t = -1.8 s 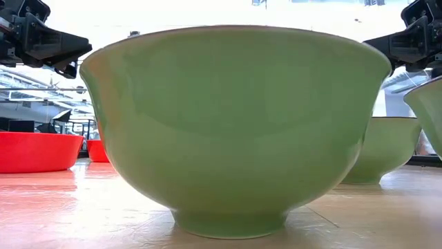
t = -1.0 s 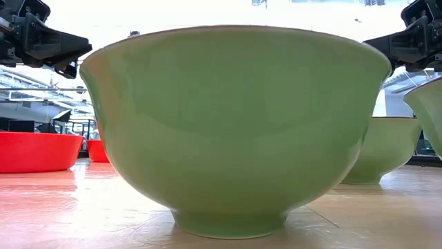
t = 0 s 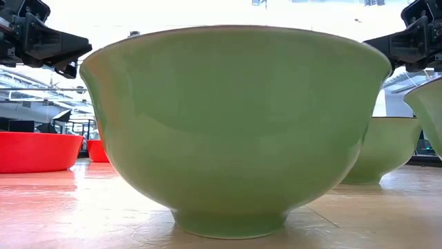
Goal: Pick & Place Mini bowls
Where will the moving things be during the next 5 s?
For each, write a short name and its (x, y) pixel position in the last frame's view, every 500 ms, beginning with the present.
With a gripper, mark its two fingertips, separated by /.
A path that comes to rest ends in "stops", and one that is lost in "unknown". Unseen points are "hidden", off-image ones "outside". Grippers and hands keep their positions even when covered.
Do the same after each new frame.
small red bowl: (106, 151) (106, 151) (106, 151) (106, 151) (106, 151) (106, 151) (105, 151) hidden (173, 15) (208, 8) (233, 28)
robot's left gripper: (92, 45)/(87, 42) (92, 29)/(87, 25) (105, 44)/(106, 41) (88, 78)/(92, 76) (81, 126)/(91, 126) (87, 146)/(97, 146) (97, 149)/(99, 149) (128, 96)/(129, 96) (161, 12)/(161, 12) outside (220, 17)/(220, 17)
robot's right gripper: (362, 66)/(355, 70) (362, 66)/(355, 69) (362, 66)/(355, 69) (362, 66)/(355, 69) (362, 66)/(355, 69) (362, 66)/(355, 70) (362, 66)/(355, 69) (362, 66)/(355, 70) (362, 66)/(355, 69) (361, 49)/(354, 53) (346, 41)/(346, 47)

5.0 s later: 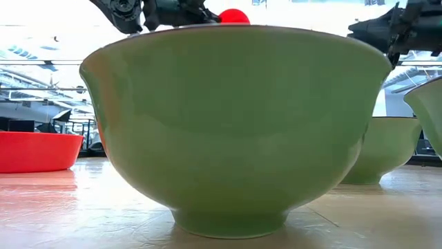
robot's left gripper: (220, 17)/(220, 17) (219, 17)/(220, 18) (220, 16)/(220, 17) (221, 18)/(221, 18) (221, 18)/(221, 19) (215, 10)/(220, 14) outside/(200, 1) (186, 2)/(194, 3) (190, 5)/(192, 2) stops
robot's right gripper: (346, 41)/(346, 47) (319, 45)/(322, 48) (247, 31)/(261, 29) (241, 38)/(255, 35) (249, 35)/(250, 35) (254, 43)/(254, 43) (255, 55)/(255, 55) (261, 45)/(261, 45) (294, 74)/(294, 74) (305, 95)/(305, 95) (309, 98)/(309, 98)

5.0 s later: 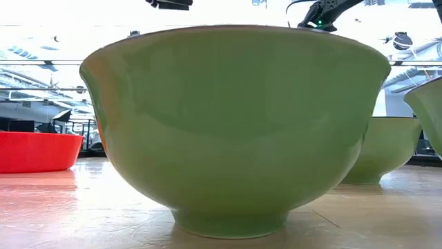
robot's left gripper: (189, 8)/(191, 4) (189, 10)/(191, 6) (189, 13)/(192, 6) (172, 41)/(176, 29) (103, 84)/(117, 78) (54, 121)/(70, 119) (25, 122)/(44, 122) (14, 151)/(32, 153) (13, 158)/(26, 163) (9, 159)/(23, 163) (12, 160)/(21, 162)
robot's right gripper: (309, 98)/(309, 98) (304, 95)/(309, 96) (275, 21)/(277, 28) outside outside outside outside outside outside outside outside

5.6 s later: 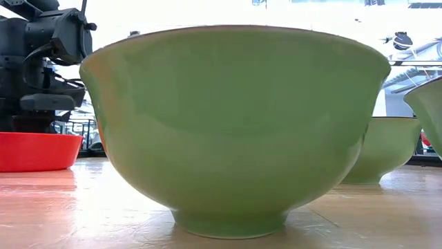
wide red bowl: (30, 151) (48, 152) (66, 152) (70, 152) stops
robot's left gripper: (23, 159)/(29, 160) (48, 158)/(48, 158) (61, 157)/(64, 156) (64, 156)/(65, 156) stops

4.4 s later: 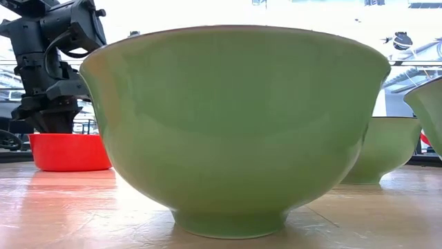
wide red bowl: (73, 152) (73, 152) (73, 152) (73, 152) (73, 152) (72, 152) (90, 139) hidden (182, 6) (199, 14) (207, 18)
robot's left gripper: (65, 155)/(66, 155) (65, 155)/(66, 155) (65, 155)/(66, 155) (65, 156)/(66, 155) (65, 156)/(65, 156) (65, 156)/(65, 156) (75, 152)/(75, 152) (155, 70)/(155, 70) outside (195, 2)/(195, 2) outside
robot's right gripper: outside outside outside outside outside outside outside outside outside outside/(243, 7) (227, 17)/(239, 26)

